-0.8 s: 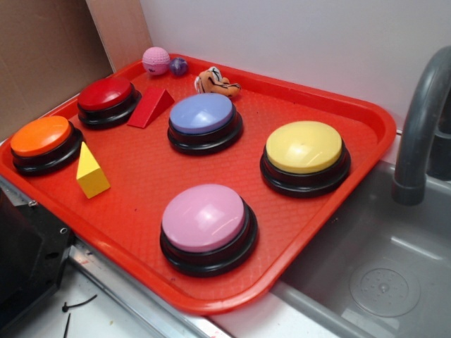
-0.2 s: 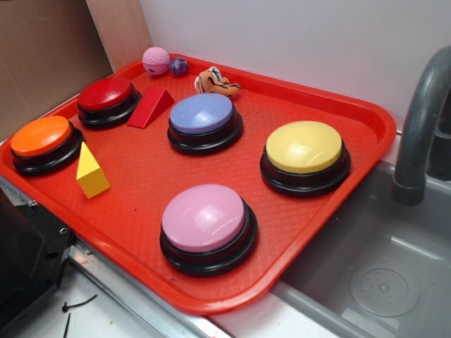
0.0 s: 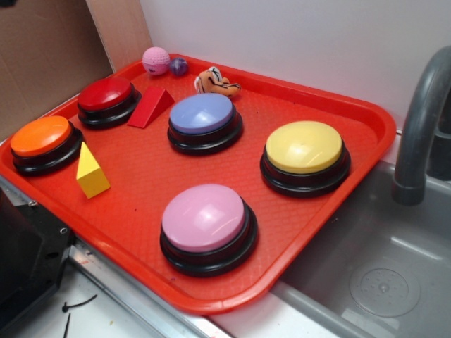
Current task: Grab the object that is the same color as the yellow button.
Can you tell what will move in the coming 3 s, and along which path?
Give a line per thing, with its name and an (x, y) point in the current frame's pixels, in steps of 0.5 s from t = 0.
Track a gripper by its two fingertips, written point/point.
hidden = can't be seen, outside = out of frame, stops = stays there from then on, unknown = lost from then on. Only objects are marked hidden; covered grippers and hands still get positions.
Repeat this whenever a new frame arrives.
yellow wedge block: (92, 173) (92, 173) (92, 173) (92, 173) (93, 173) (93, 170) (87, 135)
robot's right gripper: outside outside/(22, 60) (12, 121)/(71, 102) (53, 153)/(109, 138) (74, 182)/(129, 169) (88, 185)/(125, 176) (86, 157)/(124, 152)

